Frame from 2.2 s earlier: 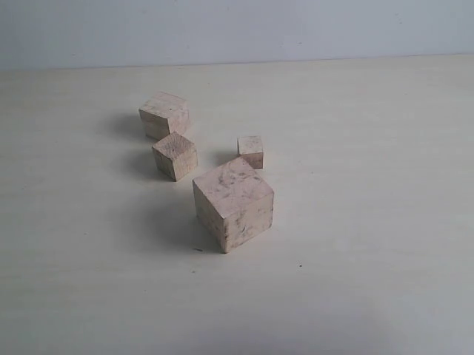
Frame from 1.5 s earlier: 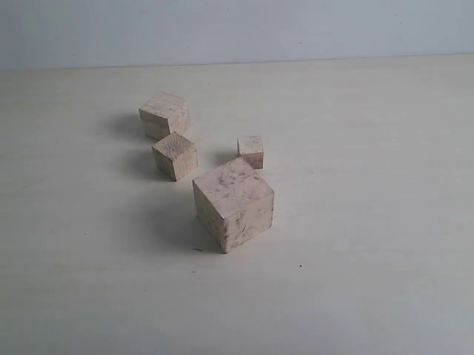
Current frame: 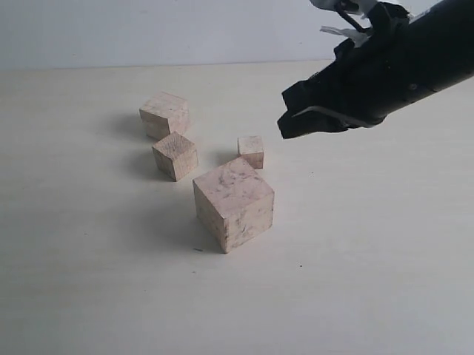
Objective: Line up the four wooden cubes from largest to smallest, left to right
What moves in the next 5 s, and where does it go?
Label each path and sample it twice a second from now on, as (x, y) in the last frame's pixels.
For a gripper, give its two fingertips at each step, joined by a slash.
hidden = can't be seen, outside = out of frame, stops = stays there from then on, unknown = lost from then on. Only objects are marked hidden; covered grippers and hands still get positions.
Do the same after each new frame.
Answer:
largest wooden cube: (233, 204) (233, 204) (233, 204) (233, 204) (236, 203) (217, 165) (169, 129) (145, 158) (140, 165) (137, 171) (135, 174)
robot's right gripper: (280, 132)/(286, 130) (221, 124)/(279, 117) (189, 137)/(252, 116) (191, 175)/(252, 148) (206, 212)/(262, 183) (214, 207)/(259, 179) (143, 129)/(166, 88) (133, 182)/(131, 135) (140, 186)/(140, 141) (136, 192)/(141, 148) (136, 192)/(142, 148)

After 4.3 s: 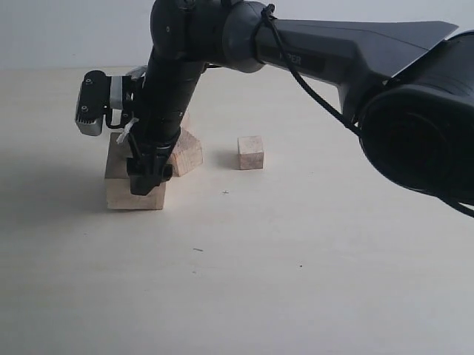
robot's right gripper: (137, 192)/(141, 148) (136, 192)/(142, 148) (132, 194)/(141, 148) (123, 185)/(141, 140) (117, 172)/(138, 127) (141, 70)/(172, 31) (165, 90)/(192, 64) (163, 92)/(187, 67) (159, 100)/(184, 76) (154, 102)/(179, 76) (155, 113)/(181, 89)

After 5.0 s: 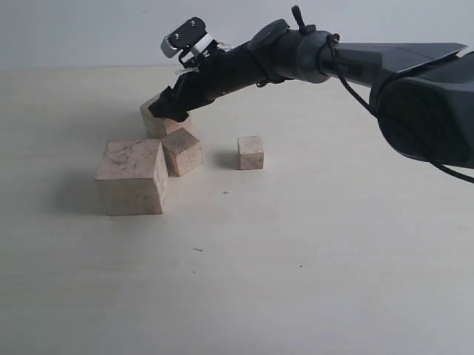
second-largest wooden cube: (166, 117) (166, 117) (166, 117) (166, 112) (178, 87) (218, 72) (212, 154) (204, 168) (190, 193) (194, 175) (195, 172)
third-largest wooden cube: (181, 152) (181, 152) (181, 152) (183, 152) (188, 155) (188, 155) (188, 155) (188, 155) (188, 155) (190, 144) (191, 140)
robot's right gripper: (155, 113)/(181, 89) (144, 99)/(171, 77) (148, 107)/(174, 84) (154, 119)/(178, 103) (161, 78)/(181, 58) (213, 70)/(232, 51) (196, 168)/(202, 141) (197, 171)/(197, 143) (192, 202)/(189, 176) (194, 172)/(197, 147) (206, 189)/(200, 162)

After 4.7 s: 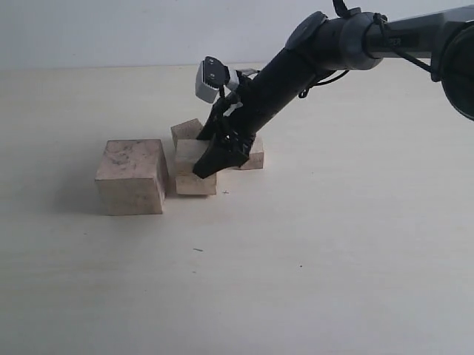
second-largest wooden cube: (196, 167) (194, 175) (191, 182) (189, 182) (187, 182) (187, 182) (187, 182) (186, 182) stops
robot's right gripper: (196, 174)/(198, 149) (201, 189)/(196, 163) (194, 190)/(190, 164) (187, 184)/(186, 159) (186, 188)/(187, 162) (177, 164)/(181, 139) (231, 166)/(236, 145) (216, 187)/(221, 169) (206, 183)/(210, 165) (211, 186)/(216, 167) (209, 183)/(214, 165)

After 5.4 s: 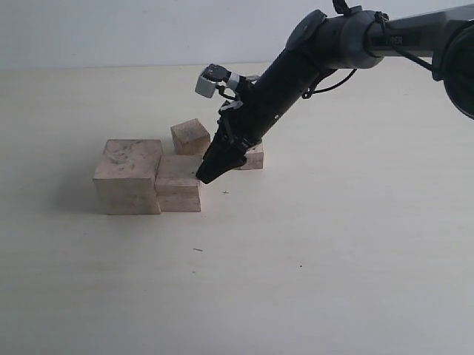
third-largest wooden cube: (191, 140) (191, 140) (191, 140) (191, 140) (191, 140) (193, 140) (202, 121) (236, 56) (250, 114) (231, 176) (226, 185)
robot's right gripper: (200, 181)/(207, 164) (199, 174)/(207, 157) (171, 106)/(195, 92) (154, 93)/(192, 73) (166, 113)/(203, 94) (174, 140)/(209, 121) (182, 141)/(209, 126) (225, 48)/(249, 22) (241, 150)/(240, 124) (229, 191)/(223, 166) (221, 193)/(218, 168)

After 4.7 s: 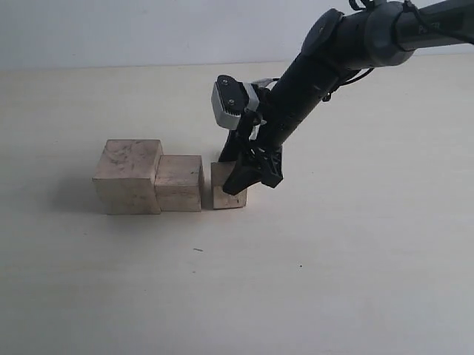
third-largest wooden cube: (229, 185) (224, 184) (220, 185) (219, 186) (219, 186) (219, 186) (219, 186) (217, 185) (212, 184) stops
robot's right gripper: (228, 192)/(223, 167) (219, 193)/(216, 167) (216, 192)/(215, 167) (212, 178)/(213, 147) (251, 168)/(258, 141) (254, 191)/(261, 170) (238, 200)/(246, 181) (231, 199)/(239, 181) (225, 196)/(234, 178) (238, 170)/(246, 150) (225, 109)/(248, 104)

